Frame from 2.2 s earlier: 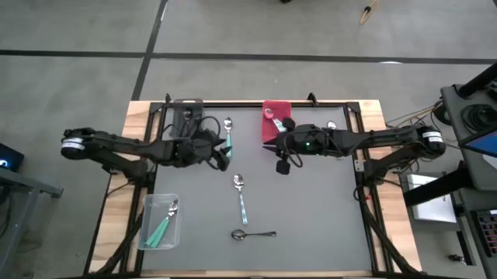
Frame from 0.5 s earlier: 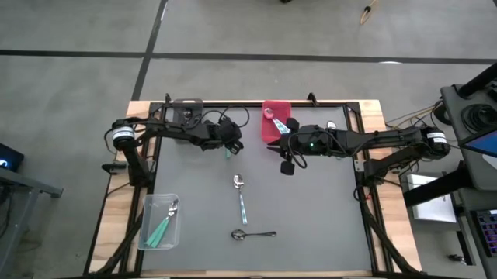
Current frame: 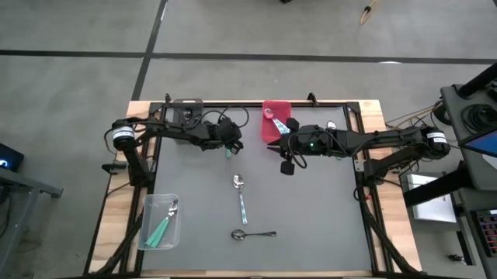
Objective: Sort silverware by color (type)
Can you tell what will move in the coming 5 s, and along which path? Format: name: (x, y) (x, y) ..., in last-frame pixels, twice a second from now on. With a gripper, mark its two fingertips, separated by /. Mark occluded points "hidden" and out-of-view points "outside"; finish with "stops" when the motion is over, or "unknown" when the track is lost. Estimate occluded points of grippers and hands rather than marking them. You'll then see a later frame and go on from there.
teal-handled spoon: (228, 138) (228, 138) (228, 138) (228, 138) (228, 139) (229, 139) (229, 140) (227, 146) (224, 163) (216, 189) (194, 215)
robot's left gripper: (224, 134)/(230, 138) (224, 134)/(230, 138) (225, 137)/(231, 140) (225, 136)/(231, 140) (226, 137)/(230, 140) (228, 138)/(229, 139) (229, 140)/(230, 140) (230, 145)/(231, 146) (228, 158)/(229, 159) (217, 190)/(218, 191) (192, 224)/(192, 225)

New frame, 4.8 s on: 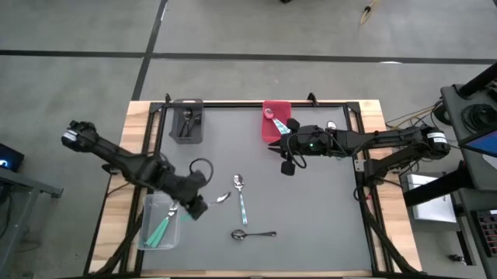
teal-handled spoon: (207, 206) (174, 228) (155, 229) (146, 223) (148, 224) (153, 226) (156, 228) stops
robot's left gripper: (205, 207)/(206, 208) (169, 234)/(169, 235) (154, 230)/(155, 232) (143, 222)/(144, 223) (148, 221)/(150, 222) (154, 219)/(155, 220) (159, 223)/(161, 224) (161, 222)/(162, 223) (162, 221)/(164, 222) (161, 221)/(165, 223) (157, 219)/(160, 221)

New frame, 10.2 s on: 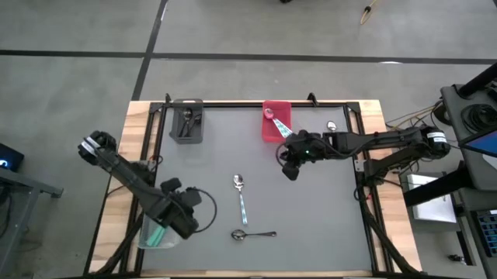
black metal spoon: (252, 234) (252, 234) (252, 234) (252, 234) (252, 234) (252, 234) (252, 234) (252, 234) (252, 232) (251, 223) (250, 214)
robot's left gripper: (189, 203)/(190, 205) (198, 183)/(199, 185) (211, 177)/(211, 179) (222, 156)/(222, 158) (228, 155)/(228, 157) (222, 172)/(221, 174) (218, 182)/(218, 184) stops
robot's right gripper: (279, 157)/(280, 156) (284, 175)/(285, 174) (289, 187)/(289, 185) (273, 194)/(274, 193) (254, 210)/(254, 208) (252, 236)/(252, 234) (251, 241)/(252, 237) (250, 240)/(251, 230) (250, 236)/(251, 232) (249, 234)/(249, 234) (245, 217)/(245, 217)

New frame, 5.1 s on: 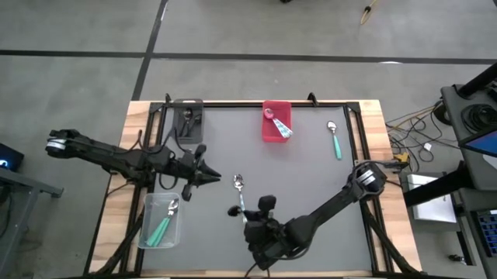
black metal spoon: (249, 212) (253, 187) (258, 161) (259, 150) (258, 149) (256, 146) (248, 146) (239, 148) (236, 160) stops
robot's left gripper: (221, 177)/(220, 180) (224, 166)/(224, 168) (237, 151)/(237, 157) (249, 142)/(251, 151) (254, 139)/(257, 148) (254, 140)/(254, 140) (254, 140)/(254, 140) (241, 148)/(241, 148) (241, 160)/(241, 160) stops
robot's right gripper: (245, 212)/(245, 212) (260, 183)/(260, 183) (257, 153)/(257, 153) (255, 148)/(255, 148) (254, 147)/(254, 147) (255, 145)/(255, 145) (253, 148)/(256, 143) (254, 163)/(256, 154) (252, 168)/(253, 159) (246, 169)/(246, 162) (244, 163)/(244, 163)

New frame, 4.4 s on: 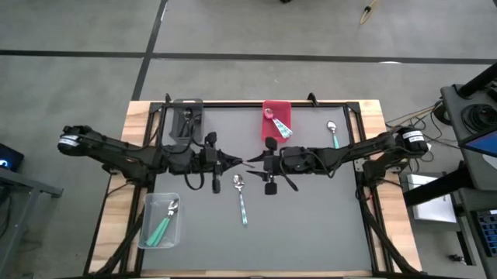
black metal spoon: (238, 161) (239, 161) (241, 161) (240, 162) (241, 169) (246, 180) (245, 187) (245, 187) (245, 187) (247, 189) (248, 192)
robot's left gripper: (242, 160)/(242, 160) (242, 160)/(242, 160) (240, 153)/(241, 159) (237, 149)/(237, 150) (241, 157)/(241, 157) (234, 165)/(234, 165) (230, 172)/(230, 172) (229, 183)/(229, 183) (229, 188)/(229, 188) (228, 187)/(228, 187) (227, 200)/(227, 200)
robot's right gripper: (247, 171)/(247, 162) (245, 164)/(245, 164) (243, 162)/(243, 162) (243, 162)/(243, 162) (244, 165)/(245, 164) (253, 160)/(253, 160) (255, 181)/(255, 177) (249, 192)/(250, 184) (248, 187)/(248, 186) (248, 183)/(248, 183) (248, 191)/(248, 191)

